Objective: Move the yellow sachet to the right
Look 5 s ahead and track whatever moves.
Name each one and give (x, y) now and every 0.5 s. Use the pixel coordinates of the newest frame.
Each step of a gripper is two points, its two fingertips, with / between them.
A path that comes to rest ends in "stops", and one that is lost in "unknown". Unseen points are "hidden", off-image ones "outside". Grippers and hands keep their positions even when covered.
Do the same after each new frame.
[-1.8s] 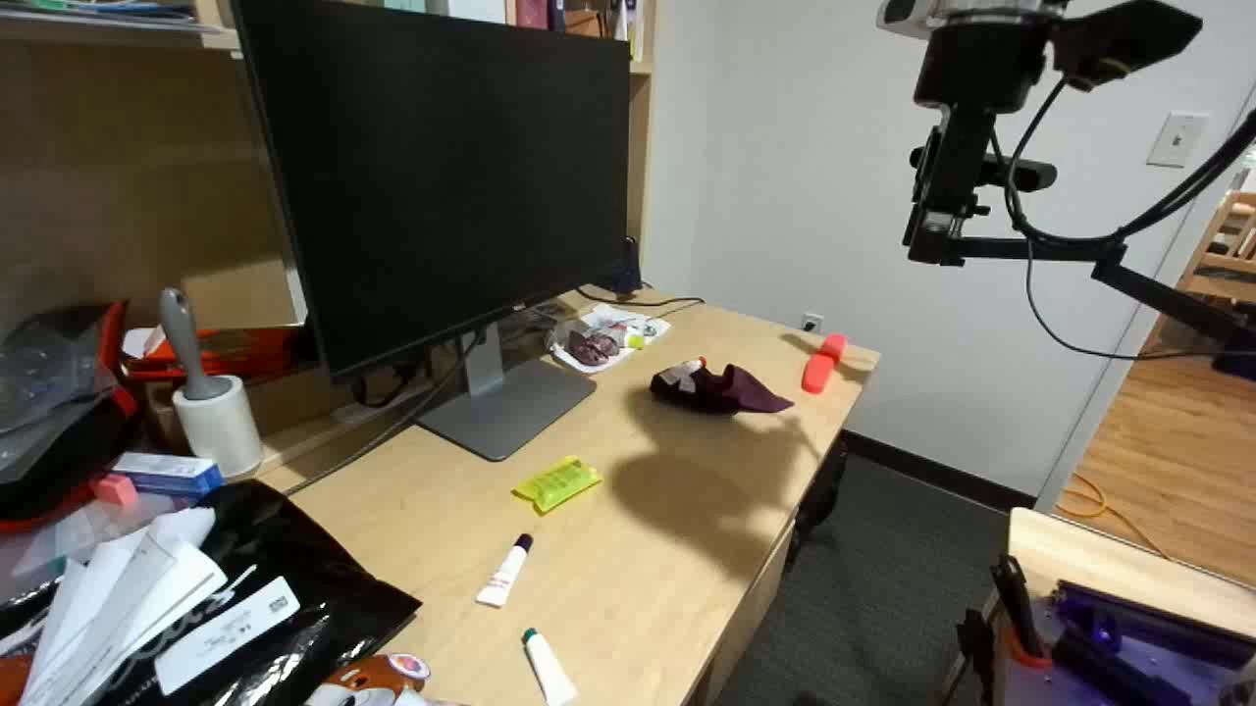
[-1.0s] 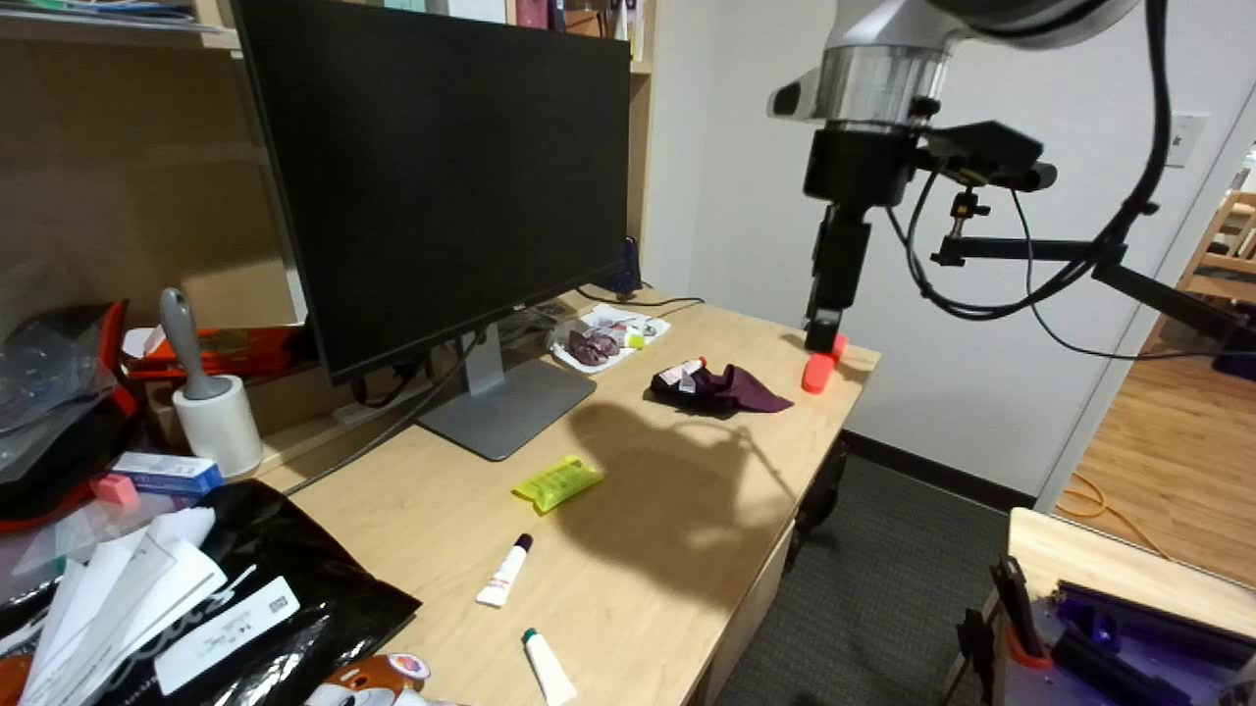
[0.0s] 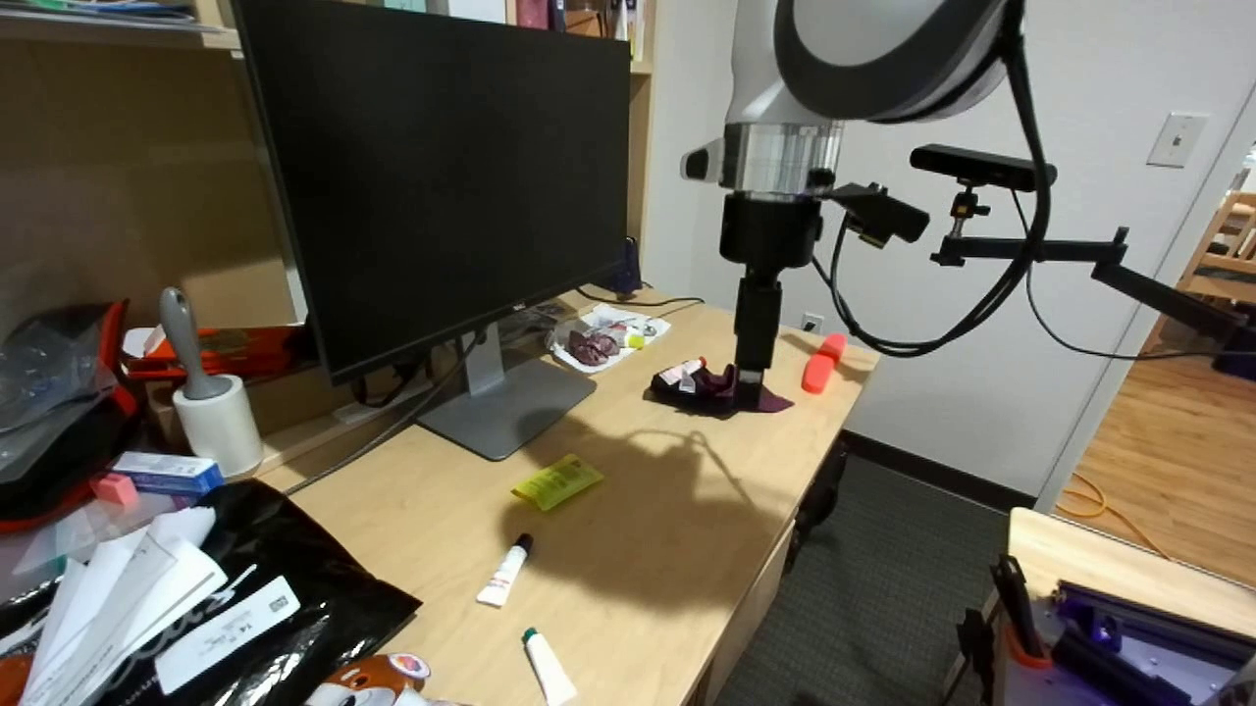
gripper: (751, 365)/(748, 403) (639, 383)/(590, 407) (624, 387)/(571, 410) (604, 361)/(537, 369) (646, 364)/(580, 361) (672, 372)/(610, 369) (713, 443)/(645, 446) (719, 505)/(640, 496) (711, 503)/(633, 488) (631, 476)/(563, 439) (626, 485)/(560, 447)

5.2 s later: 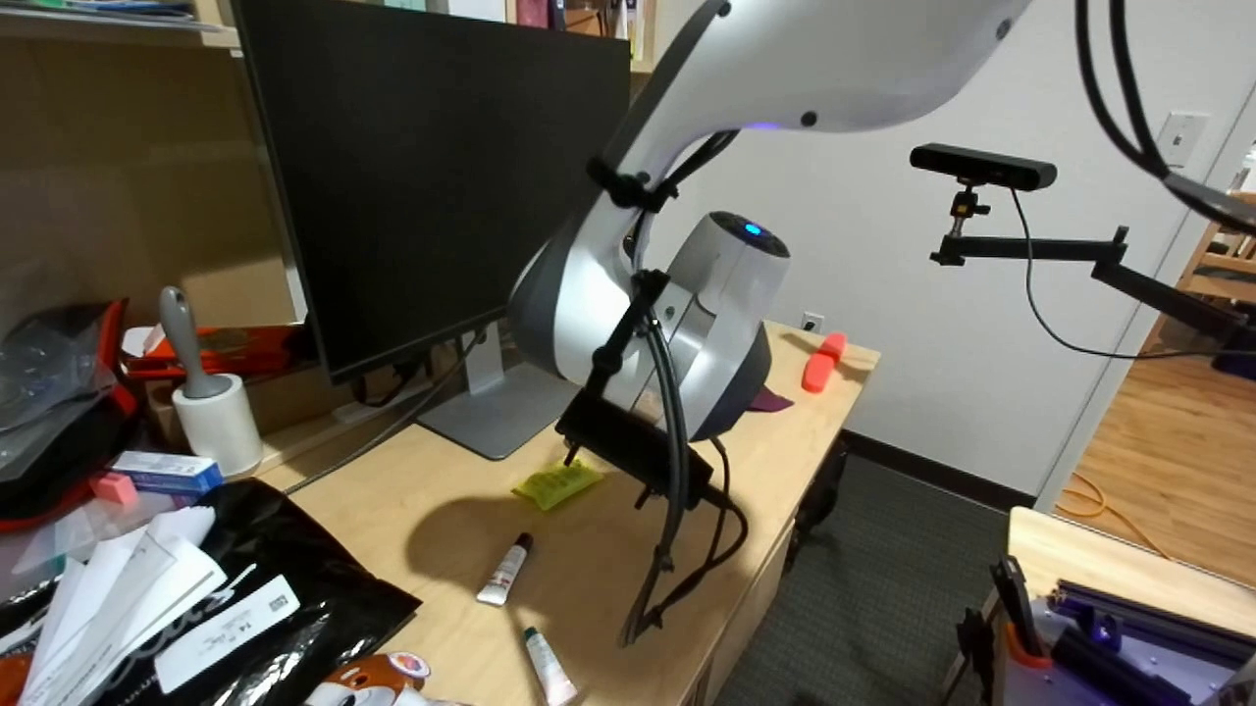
gripper: (634, 501)/(571, 462) (592, 483)/(538, 436) (594, 501)/(541, 453) (595, 514)/(543, 464) (596, 515)/(545, 466) (579, 534)/(531, 480) (551, 522)/(514, 466) (535, 493)/(502, 443) (569, 464)/(538, 420) (634, 452)/(600, 418) (616, 505)/(575, 467)

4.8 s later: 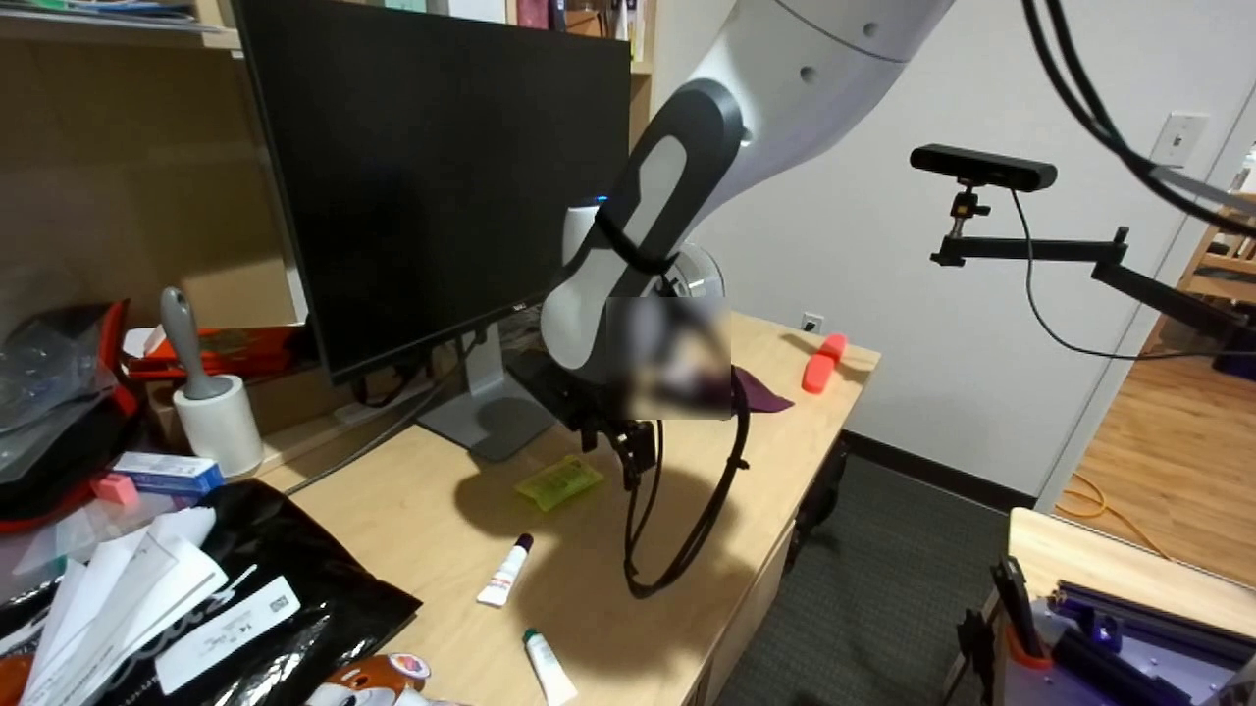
yellow sachet: (557, 484) (549, 498) (544, 506) (544, 506) (545, 506) (547, 503) (543, 478) (555, 399) (613, 357) (684, 395) (746, 447)
gripper: (631, 484)/(593, 450) (591, 520)/(548, 477) (570, 519)/(525, 474) (574, 528)/(518, 491) (586, 526)/(522, 500) (577, 511)/(536, 495) (557, 491)/(546, 486) (563, 407)/(554, 401) (627, 358)/(620, 352) (700, 405)/(691, 400) (759, 460)/(749, 455)

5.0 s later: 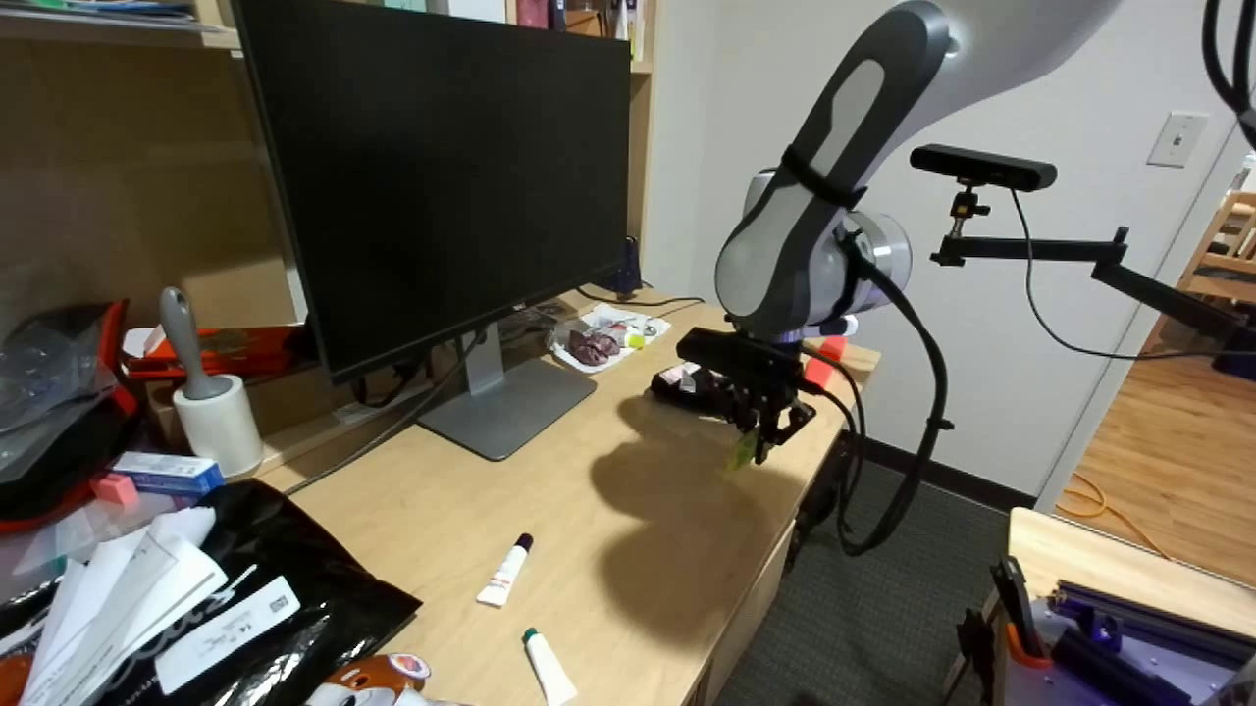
yellow sachet: (746, 447) (777, 421) (768, 405) (766, 396) (780, 402) (775, 411) stops
gripper: (759, 460)/(749, 455) (789, 438)/(779, 432) (784, 417)/(775, 411) (779, 404)/(770, 399) (794, 408)/(785, 403) (791, 417)/(776, 412) (801, 409)/(761, 396) (816, 419)/(762, 399) (788, 429)/(728, 399) (701, 495)/(623, 461) (700, 499)/(614, 474)

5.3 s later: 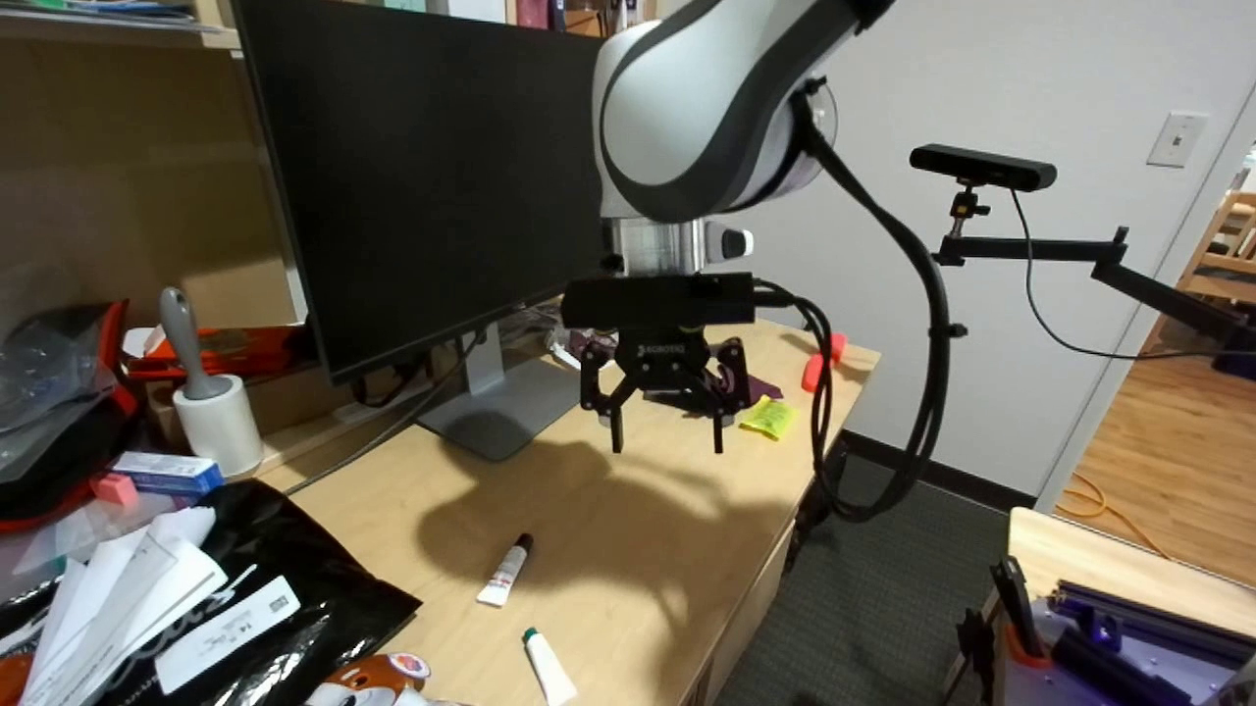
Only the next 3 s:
gripper: (715, 448)/(625, 448) (720, 425)/(632, 434) (723, 404)/(644, 433) (715, 361)/(659, 401) (724, 384)/(674, 424) (724, 396)/(671, 430) (711, 394)/(660, 425)

